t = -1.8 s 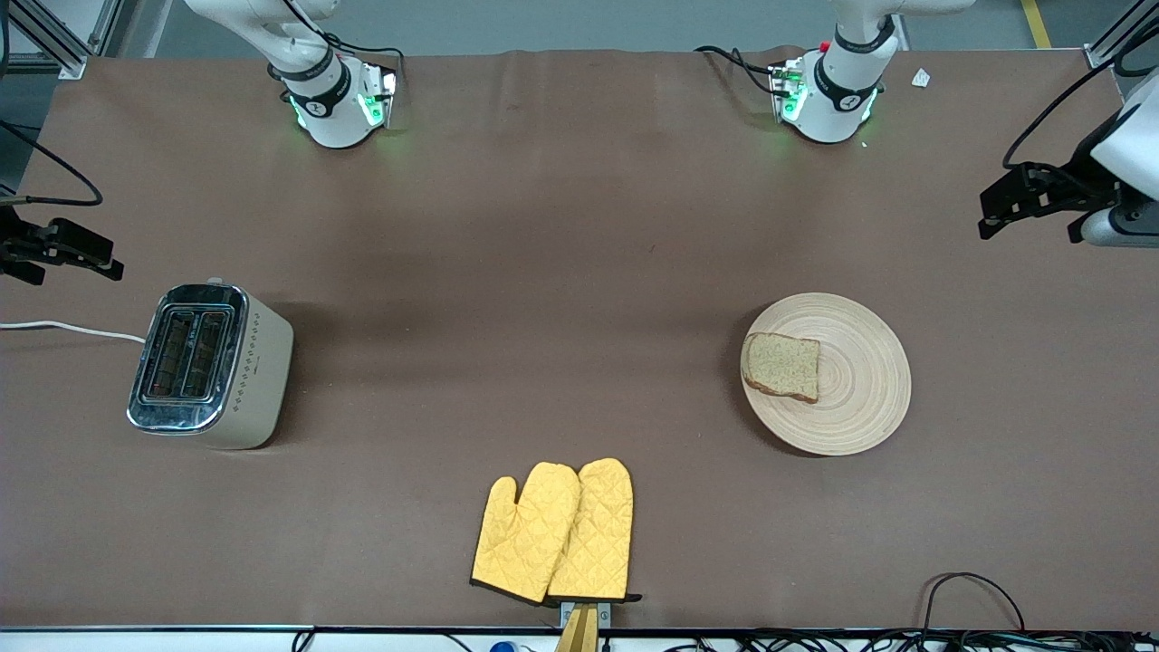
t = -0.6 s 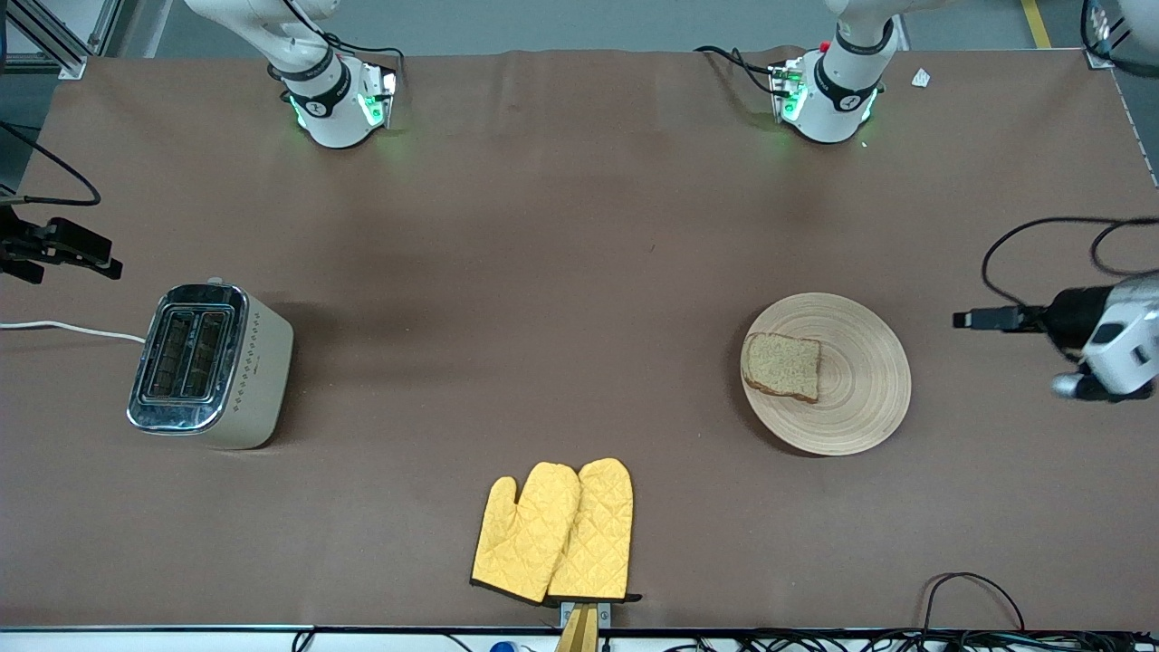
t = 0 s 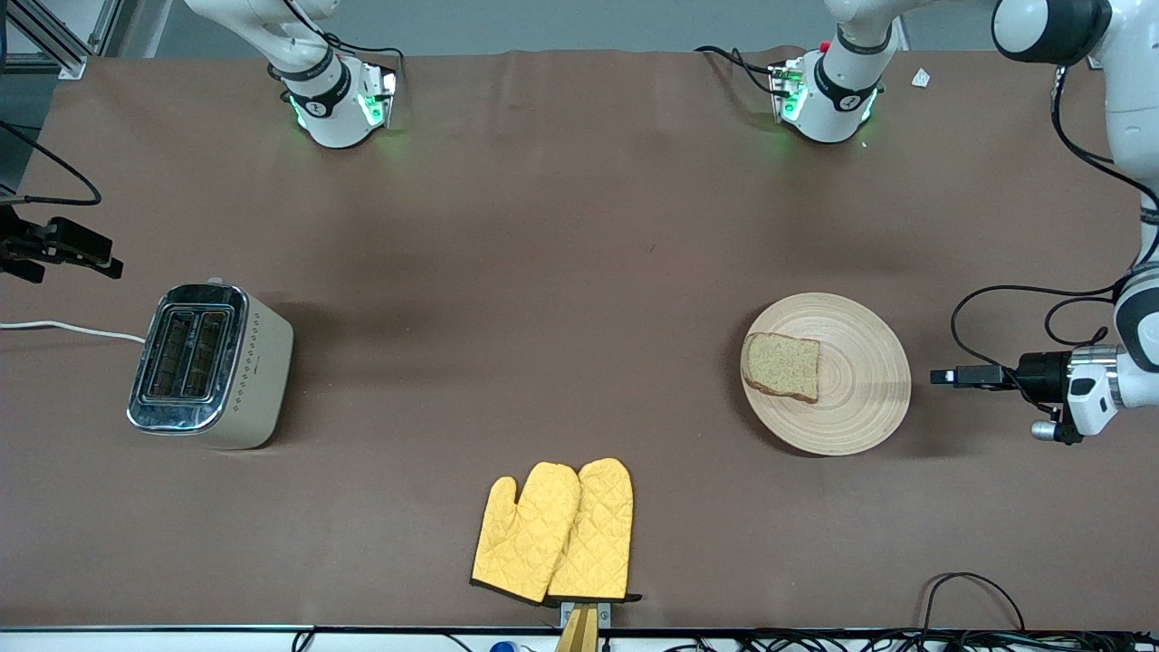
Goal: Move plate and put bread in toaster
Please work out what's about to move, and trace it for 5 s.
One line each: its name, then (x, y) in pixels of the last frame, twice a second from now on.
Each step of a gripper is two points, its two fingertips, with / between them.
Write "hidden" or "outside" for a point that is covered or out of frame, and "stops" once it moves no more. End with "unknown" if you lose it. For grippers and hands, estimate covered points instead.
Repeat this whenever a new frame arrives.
round wooden plate: (826, 373) (826, 373) (826, 373) (818, 369) (720, 366) (585, 362) (543, 358) (508, 353) (474, 348) stops
slice of bread: (782, 366) (782, 366) (782, 366) (775, 358) (678, 354) (547, 352) (506, 349) (474, 346) (441, 343) stops
robot's left gripper: (932, 378)/(953, 382) (892, 387)/(906, 394) (884, 386)/(895, 395) (879, 388)/(881, 391) (814, 393)/(815, 395) (644, 386)/(646, 387) (538, 360)/(541, 361) (527, 364)/(539, 368) (580, 399)/(609, 408) (703, 410)/(732, 425) (795, 410)/(837, 438)
robot's right gripper: (46, 276)/(118, 272) (48, 275)/(120, 271) (50, 275)/(121, 270) (56, 274)/(128, 269) (76, 275)/(143, 268) (196, 324)/(251, 323) (317, 334)/(364, 346) (354, 320)/(399, 333) (368, 318)/(411, 329) (386, 319)/(420, 328) (391, 322)/(411, 328)

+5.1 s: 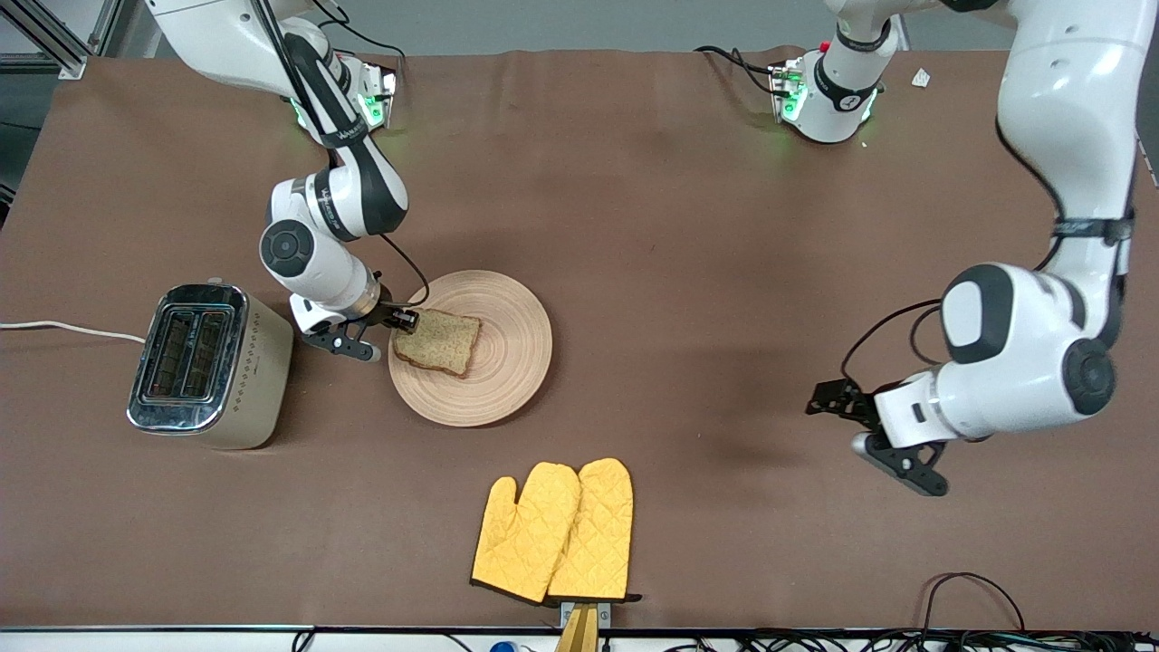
slice of bread: (438, 342) (438, 342) (438, 342) (378, 334) (309, 334) (249, 340) (189, 346) (185, 349) (182, 353) (181, 358) (181, 362)
robot's left gripper: (809, 409)/(854, 438) (913, 374)/(976, 391) (998, 271)/(1078, 283) (1012, 243)/(1093, 253) (1005, 232)/(1089, 243) (1012, 234)/(1095, 242) (1003, 241)/(1085, 245) (1009, 231)/(1090, 234) stops
robot's right gripper: (391, 323)/(411, 329) (394, 326)/(410, 330) (402, 328)/(403, 328) (356, 320)/(357, 320) (233, 301)/(236, 302) (123, 305)/(125, 305) (128, 326)/(130, 327) (130, 335)/(133, 336) (120, 335)/(123, 335) (114, 333)/(117, 333) (137, 341)/(140, 341)

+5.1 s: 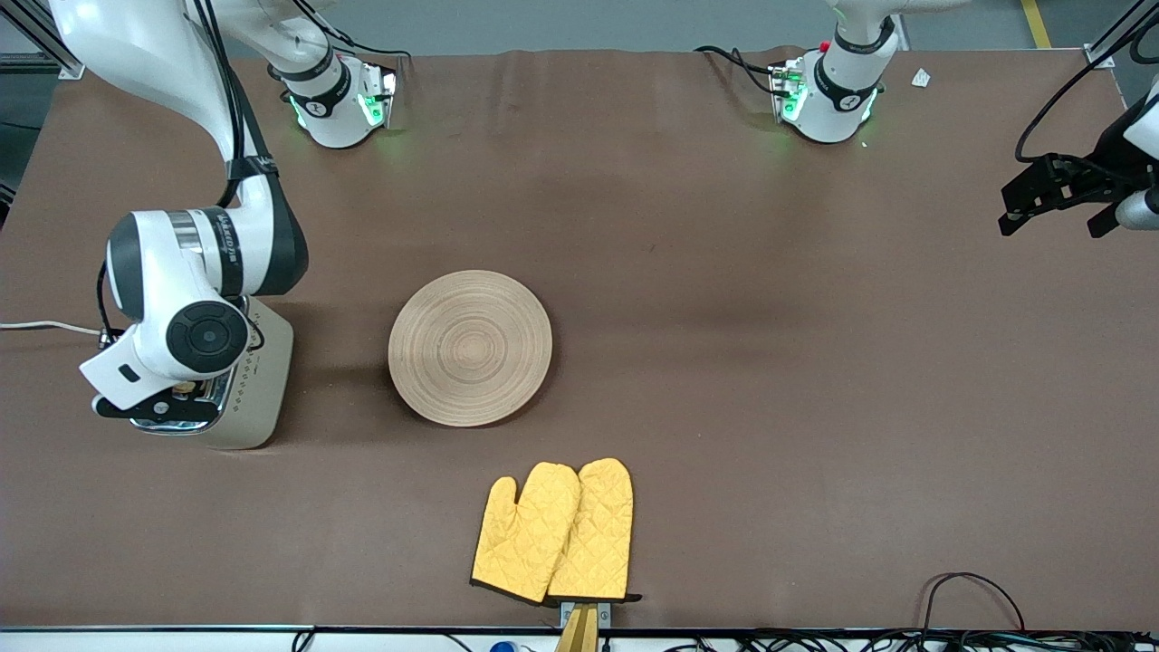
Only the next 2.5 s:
robot's right gripper: (147, 346)/(150, 347) (163, 364)/(180, 365) (125, 327)/(199, 342) (78, 275)/(158, 293) (41, 261)/(114, 270) (56, 269)/(130, 269)

